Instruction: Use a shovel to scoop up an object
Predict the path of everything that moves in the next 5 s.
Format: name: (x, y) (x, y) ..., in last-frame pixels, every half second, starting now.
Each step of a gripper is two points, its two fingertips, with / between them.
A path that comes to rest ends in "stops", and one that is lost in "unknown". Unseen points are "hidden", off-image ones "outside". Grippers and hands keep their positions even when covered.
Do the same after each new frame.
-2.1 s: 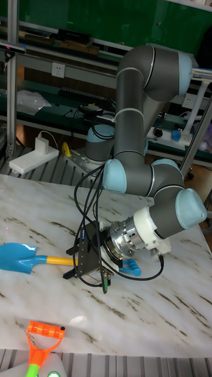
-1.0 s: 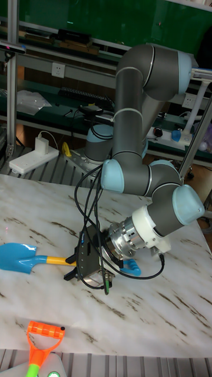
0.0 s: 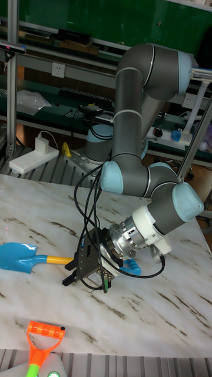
black two-finger gripper: (66, 268)/(64, 283) (70, 268)/(67, 284) (69, 262)/(67, 278) (69, 256)/(66, 271) (68, 251)/(66, 267) (66, 248)/(64, 264) (64, 244)/(62, 261) (63, 242)/(61, 259) (64, 245)/(62, 259) (64, 248)/(61, 262) (64, 249)/(62, 263)

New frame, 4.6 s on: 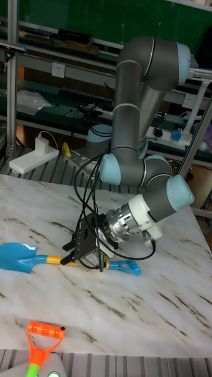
black two-finger gripper: (64, 248)/(61, 263) (64, 249)/(62, 263) (65, 249)/(62, 263) (65, 250)/(63, 264) (68, 252)/(66, 266) (71, 254)/(69, 267) (70, 255)/(68, 268) (69, 256)/(68, 269) (69, 256)/(67, 270) stops

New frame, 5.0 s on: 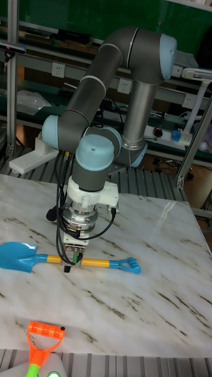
blue and yellow toy shovel: (66, 260) (66, 259) (65, 257) (64, 253) (74, 253) (83, 252) (92, 251) (100, 251) (108, 251) (117, 251) (115, 253)
black two-finger gripper: (69, 257)/(67, 271) (68, 257)/(66, 269) (66, 256)/(65, 265) (65, 252)/(65, 259) (74, 252)/(74, 259) (83, 252)/(83, 259) (91, 251)/(90, 259) (97, 251)/(96, 258) (105, 251)/(104, 258) (113, 250)/(113, 258) (111, 253)/(111, 261)

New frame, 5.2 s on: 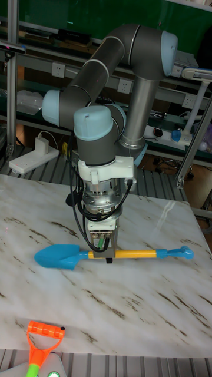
blue and yellow toy shovel: (112, 254) (108, 255) (105, 255) (102, 254) (94, 255) (83, 255) (72, 255) (64, 256) (66, 256) (68, 256) (69, 257)
black two-finger gripper: (109, 254)/(109, 262) (106, 255)/(107, 263) (104, 255)/(104, 263) (102, 254)/(102, 262) (94, 254)/(94, 262) (84, 255)/(85, 263) (74, 255)/(74, 263) (66, 256)/(66, 263) (67, 256)/(67, 264) (69, 256)/(69, 264) (70, 257)/(70, 265)

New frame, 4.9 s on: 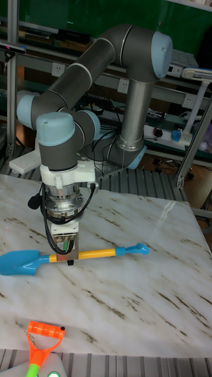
blue and yellow toy shovel: (70, 257) (69, 256) (62, 256) (54, 255) (51, 254) (48, 253) (46, 253) (39, 253) (30, 255) (30, 255) (29, 256)
black two-finger gripper: (70, 257)/(70, 265) (70, 256)/(70, 264) (63, 256)/(63, 263) (56, 255)/(57, 262) (53, 254)/(53, 262) (51, 253)/(51, 261) (48, 253)/(48, 260) (40, 253)/(40, 261) (30, 254)/(29, 262) (29, 255)/(28, 263) (28, 256)/(27, 264)

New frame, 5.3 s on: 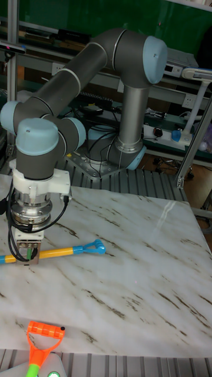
blue and yellow toy shovel: (28, 256) (28, 254) (33, 252) (38, 251) (53, 256) (69, 261) (61, 260) (56, 260) (54, 259) (51, 259) (48, 259)
black two-finger gripper: (28, 257)/(26, 265) (27, 255)/(25, 262) (31, 253)/(30, 261) (36, 252)/(35, 260) (53, 257)/(52, 264) (69, 261)/(70, 269) (62, 261)/(62, 269) (57, 261)/(57, 268) (54, 260)/(55, 267) (52, 259)/(52, 266) (48, 259)/(48, 266)

